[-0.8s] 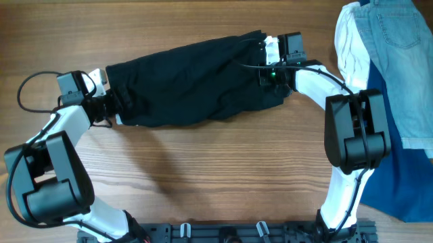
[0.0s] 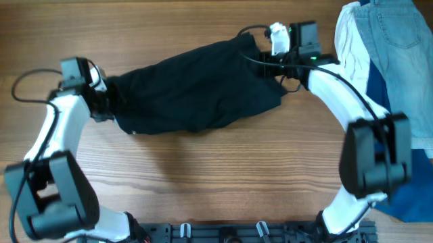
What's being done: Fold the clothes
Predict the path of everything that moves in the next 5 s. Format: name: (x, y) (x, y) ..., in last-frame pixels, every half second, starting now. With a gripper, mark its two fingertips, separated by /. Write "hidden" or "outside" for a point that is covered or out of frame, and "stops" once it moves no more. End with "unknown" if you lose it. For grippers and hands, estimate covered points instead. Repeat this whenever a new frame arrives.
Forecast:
black shorts: (202, 88) (170, 91) (180, 92) (203, 94) (203, 93) (203, 93) (203, 92) (202, 91) (158, 78) (104, 63) (75, 57)
robot's left gripper: (125, 104)/(125, 104) (102, 72)/(102, 71) (131, 64)/(131, 64) (207, 69)/(208, 69) (194, 79)/(224, 75) (225, 104)/(228, 104) (218, 89)/(248, 94) (223, 81)/(250, 92) (207, 85)/(208, 86) (114, 44)/(115, 44) (73, 26)/(99, 8)
robot's right gripper: (247, 64)/(264, 62) (233, 74)/(233, 74) (227, 91)/(227, 91) (227, 91)/(227, 91) (273, 32)/(283, 34) (280, 35)/(292, 38) (279, 34)/(293, 39) (296, 33)/(312, 39) (296, 33)/(312, 39) (296, 35)/(312, 42) (293, 37)/(309, 43)

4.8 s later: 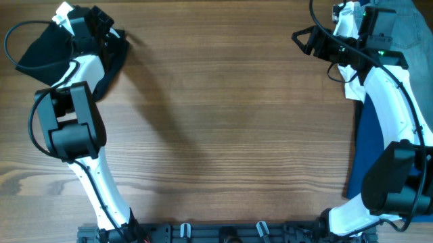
black shorts: (74, 57) (76, 56) (78, 53) (83, 49) stops
robot's left gripper: (77, 31)/(97, 10) (68, 53)/(103, 50) (82, 76)/(111, 81) (102, 59)/(125, 46) (78, 33)/(106, 17) (66, 27)/(98, 10) (66, 27)/(99, 10) (66, 27)/(99, 10) (66, 27)/(99, 10) (78, 48)/(112, 32) (91, 124)/(126, 117)
robot's right gripper: (293, 36)/(309, 43) (293, 39)/(309, 46) (292, 40)/(308, 47) (292, 41)/(308, 48) (293, 28)/(319, 28) (327, 69)/(370, 62) (310, 100)/(347, 93) (303, 127)/(340, 121) stops

